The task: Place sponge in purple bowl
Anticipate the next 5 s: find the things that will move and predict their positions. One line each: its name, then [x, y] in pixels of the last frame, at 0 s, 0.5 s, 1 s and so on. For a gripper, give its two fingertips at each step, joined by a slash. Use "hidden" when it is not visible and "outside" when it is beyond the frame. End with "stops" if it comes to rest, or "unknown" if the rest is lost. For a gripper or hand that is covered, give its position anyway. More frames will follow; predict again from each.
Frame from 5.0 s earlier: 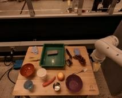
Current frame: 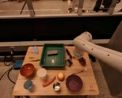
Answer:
robot's right gripper: [75, 61]/[73, 58] [76, 62]/[76, 60] [78, 63]/[77, 62] [79, 65]/[78, 64] [80, 67]/[79, 65] [80, 69]/[79, 67] [79, 71]/[78, 69] [79, 73]/[78, 71] [79, 74]/[78, 73] [79, 76]/[77, 74] [78, 76]/[77, 75]

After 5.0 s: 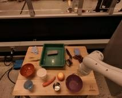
robot's right gripper: [78, 76]/[77, 75] [78, 77]/[76, 75] [78, 78]/[76, 75] [89, 74]/[81, 64] [93, 62]/[83, 52] [84, 53]/[74, 47] [78, 49]/[66, 48] [78, 51]/[67, 49] [77, 51]/[66, 49] [77, 52]/[66, 50] [76, 53]/[65, 51]

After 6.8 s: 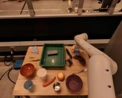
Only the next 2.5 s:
robot's right gripper: [81, 51]/[71, 51] [81, 53]/[71, 53] [79, 53]/[71, 53] [76, 53]/[74, 53] [76, 52]/[75, 52] [77, 52]/[75, 52]

